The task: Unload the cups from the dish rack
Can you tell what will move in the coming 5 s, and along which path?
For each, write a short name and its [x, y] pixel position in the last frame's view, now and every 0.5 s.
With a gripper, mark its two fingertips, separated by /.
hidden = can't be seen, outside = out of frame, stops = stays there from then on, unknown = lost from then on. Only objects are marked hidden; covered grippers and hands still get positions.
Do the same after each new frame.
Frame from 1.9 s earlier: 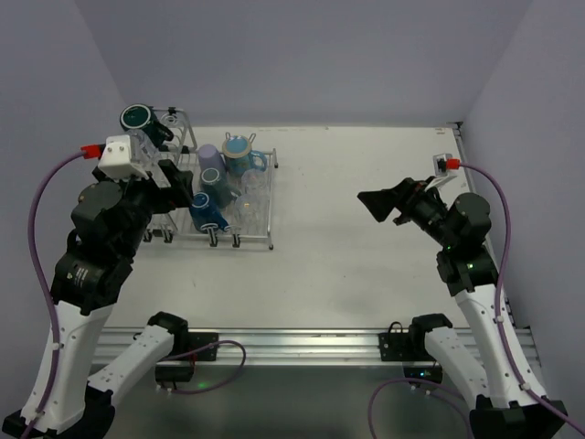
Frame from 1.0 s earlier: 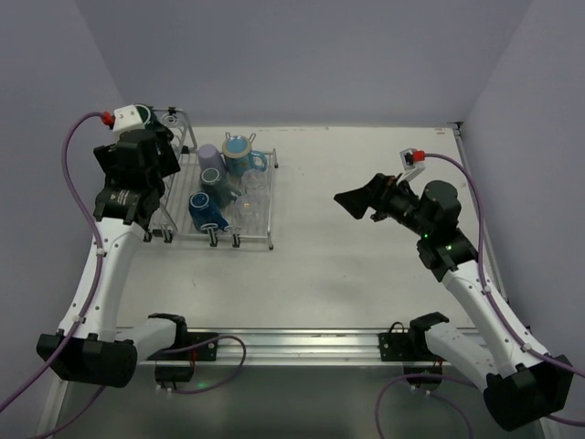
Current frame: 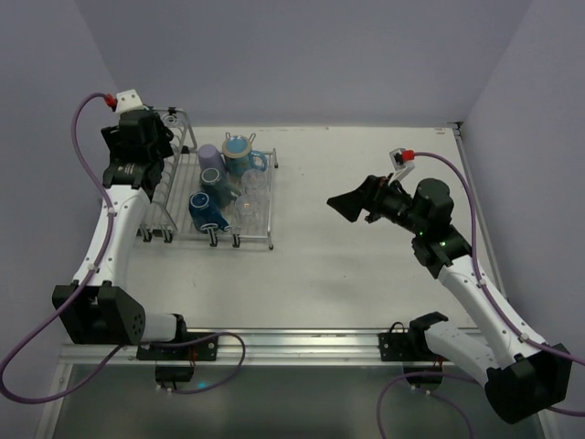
clear glass tumbler: hidden hidden [181, 153] [223, 174] [264, 183] [280, 188] [305, 178] [377, 162] [410, 171] [410, 177] [410, 178]
robot's left gripper: [126, 153]/[155, 143] [120, 156]/[150, 145] [144, 157]/[171, 150] [207, 161]/[226, 161] [255, 175]/[266, 182] [271, 178]/[280, 185] [250, 161]/[271, 170] [220, 184]/[250, 196] [230, 200]/[259, 214] [228, 200]/[259, 214] [226, 197]/[258, 207]
robot's right gripper: [328, 200]/[347, 196] [324, 203]/[342, 199] [306, 202]/[319, 199] [283, 189]/[293, 179] [291, 187]/[294, 176] [284, 201]/[282, 196] [303, 189]/[303, 188] [364, 158]/[366, 159] [407, 176]/[408, 176] [398, 178]/[405, 178] [389, 157]/[417, 161]

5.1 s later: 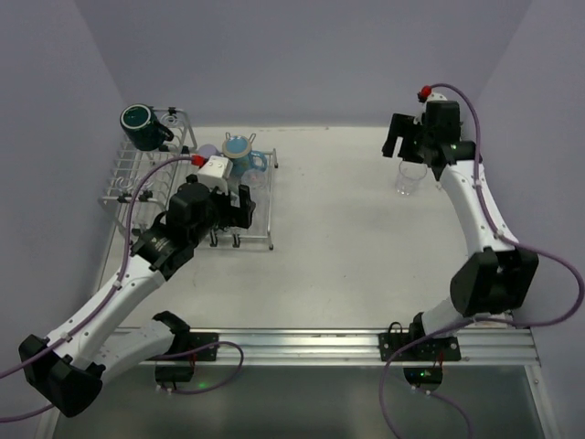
dark green mug: [144, 127] [144, 127] [144, 127] [144, 127] [145, 127] [148, 125] [148, 121] [250, 164] [273, 179] [284, 188] [291, 191]
robot's left gripper: [221, 196]/[254, 204] [156, 136]/[199, 128] [112, 112]/[148, 96] [119, 119]/[153, 105] [123, 125]/[157, 113] [126, 127]/[157, 116] [124, 120]/[157, 107] [238, 161]/[259, 162] [264, 166]/[278, 177] [275, 173]/[288, 187] [264, 169]/[283, 188]
robot's right gripper: [384, 149]/[413, 154] [330, 173]/[354, 171] [323, 175]/[346, 171] [314, 181]/[337, 175] [308, 187]/[330, 179] [308, 187]/[330, 180] [301, 175]/[321, 172] [293, 172]/[301, 175] [292, 175]/[294, 180] [287, 174]/[284, 178] [292, 181]/[291, 181]

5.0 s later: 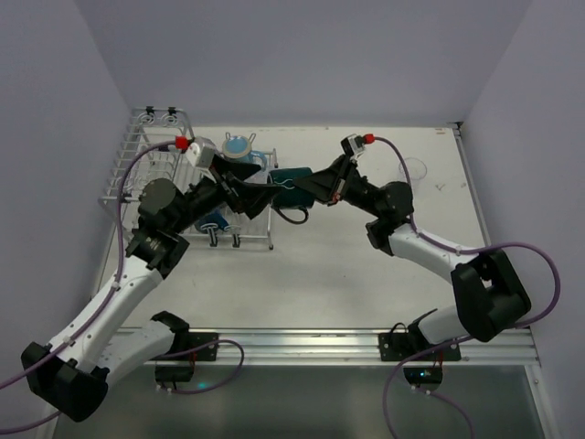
dark green mug: [292, 191] [329, 162] [355, 164] [364, 173] [368, 176] stops
clear glass tumbler: [247, 211] [247, 211] [247, 211] [247, 211] [247, 211] [247, 211] hidden hidden [243, 196] [275, 196] [290, 199]
robot's left gripper: [261, 166]/[280, 185] [227, 165]/[257, 182] [223, 191]/[253, 207] [223, 194]/[254, 207] [221, 199]/[252, 208] [231, 203]/[263, 209] [230, 202]/[261, 206] [237, 203]/[260, 206] [233, 194]/[255, 196] [253, 185]/[271, 189] [271, 188]/[283, 194]
robot's right gripper: [293, 180]/[292, 181] [313, 157]/[315, 158] [347, 172]/[350, 171] [355, 172]/[358, 171] [352, 176]/[362, 175] [345, 157]/[375, 157] [335, 166]/[359, 167] [328, 165]/[350, 165] [318, 171]/[337, 168] [307, 195]/[314, 194] [299, 200]/[301, 198]

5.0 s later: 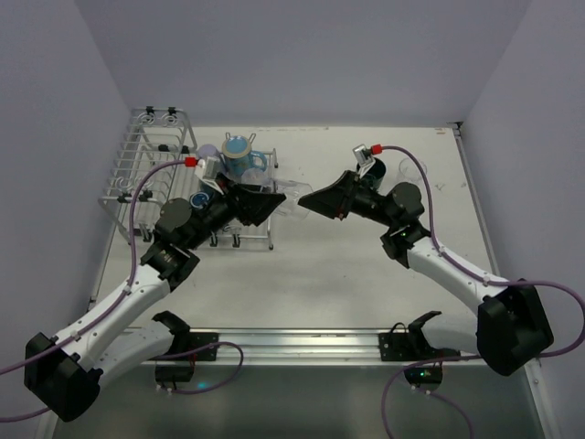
clear glass tumbler: [291, 199] [294, 198] [309, 191] [377, 156] [423, 152] [418, 166] [414, 166] [412, 166] hidden hidden hidden
robot's left gripper: [271, 188]/[283, 194] [276, 187]/[286, 194] [238, 174]/[265, 184] [230, 204]/[259, 217] [231, 209]/[260, 225] [230, 209]/[259, 224] [230, 209]/[259, 223] [230, 208]/[261, 217] [238, 189]/[270, 190] [237, 172]/[268, 171] [242, 179]/[267, 179]
robot's right gripper: [299, 200]/[301, 198] [293, 202]/[292, 202] [297, 197]/[297, 197] [379, 155]/[382, 155] [412, 149]/[414, 150] [407, 164]/[409, 165] [404, 164]/[407, 165] [396, 157]/[412, 160] [365, 154]/[387, 156] [353, 167]/[370, 168] [352, 166]/[367, 167]

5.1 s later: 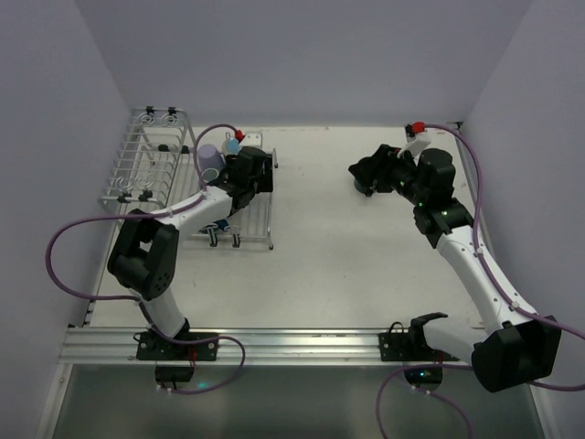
clear glass tumbler: hidden hidden [279, 177] [293, 181] [299, 181] [340, 165] [412, 139] [416, 146] [415, 154] stops
robot's left gripper: [242, 179]/[265, 179] [238, 163]/[262, 163] [262, 167]/[280, 169] [277, 170]/[287, 171] [280, 174]/[290, 176] [228, 175]/[257, 185] [220, 214]/[249, 229] [220, 217]/[249, 231] [219, 216]/[249, 230] [218, 216]/[248, 229] [207, 207]/[240, 213]
robot's right gripper: [351, 167]/[367, 168] [332, 169]/[350, 169] [306, 181]/[315, 179] [295, 190]/[298, 187] [287, 191]/[287, 189] [328, 159]/[330, 159] [406, 136]/[410, 137] [405, 138]/[409, 138] [403, 145]/[406, 145] [404, 151]/[407, 151] [394, 145]/[419, 147]

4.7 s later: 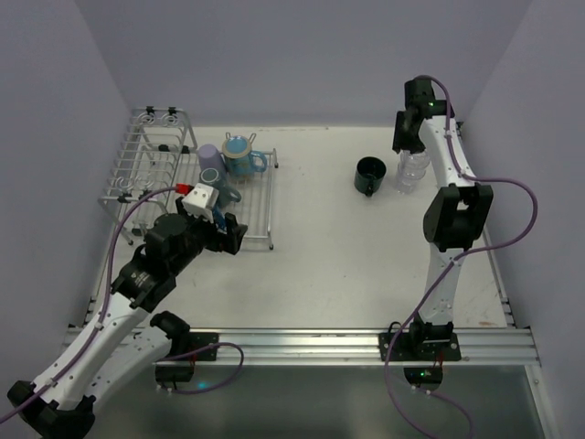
dark blue mug: [207, 213] [207, 213] hidden hidden [207, 213] [212, 206] [236, 201] [269, 204] [275, 205] [288, 203] [318, 165]
robot's left gripper: [215, 215]/[246, 226] [199, 204]/[233, 204] [194, 211]/[227, 203] [183, 212]/[214, 200] [189, 210]/[215, 201] [186, 200]/[213, 191] [222, 188]/[244, 188] [260, 188]/[272, 194] [267, 187]/[275, 195] [222, 171]/[248, 180] [207, 206]/[240, 212]
robot's right gripper: [400, 152]/[411, 153] [388, 137]/[420, 142] [323, 172]/[350, 167] [313, 172]/[338, 165] [309, 175]/[334, 166] [296, 181]/[317, 175] [284, 197]/[293, 196] [276, 208]/[278, 204] [276, 210]/[276, 208] [282, 204]/[283, 203] [311, 163]/[314, 162]

